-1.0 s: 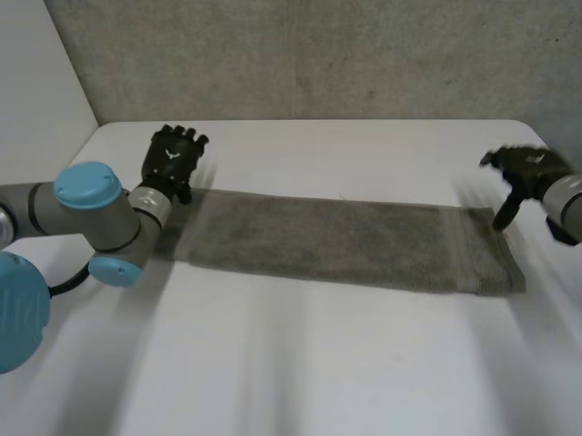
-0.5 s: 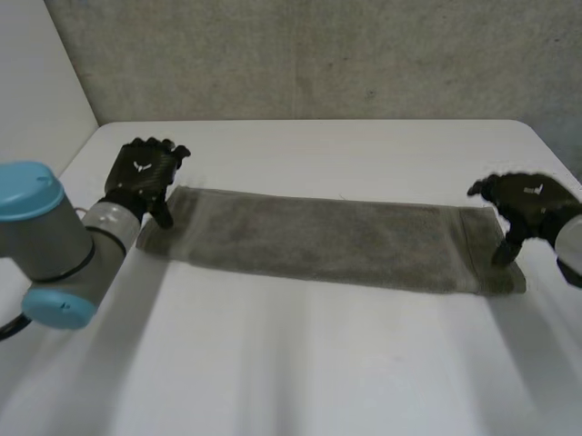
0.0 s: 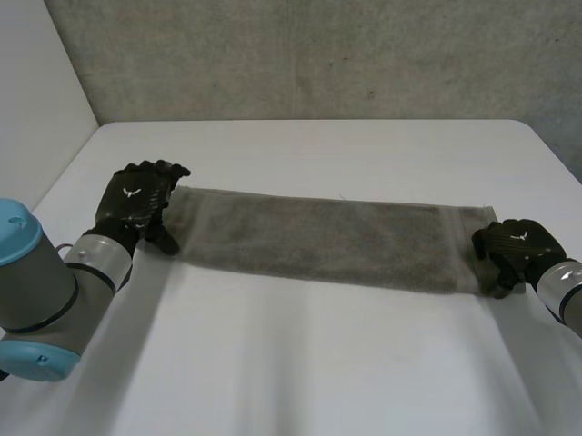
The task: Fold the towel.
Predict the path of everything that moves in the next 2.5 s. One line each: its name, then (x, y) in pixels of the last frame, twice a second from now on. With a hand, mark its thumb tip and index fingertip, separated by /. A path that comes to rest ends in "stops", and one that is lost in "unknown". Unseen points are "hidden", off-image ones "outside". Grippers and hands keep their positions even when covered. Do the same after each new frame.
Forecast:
gray towel: (335, 241) (397, 244) (366, 249) (349, 246) (336, 242) (324, 238)
left robot hand: (174, 252)/(187, 173) (173, 248)/(185, 167) (174, 250)/(187, 169) (190, 240)/(203, 156) (209, 227)/(224, 138) (228, 213)/(244, 120)
right robot hand: (494, 292)/(480, 257) outside (282, 256)/(270, 242) (281, 261)/(267, 244) (279, 267)/(263, 248) (277, 272)/(259, 252)

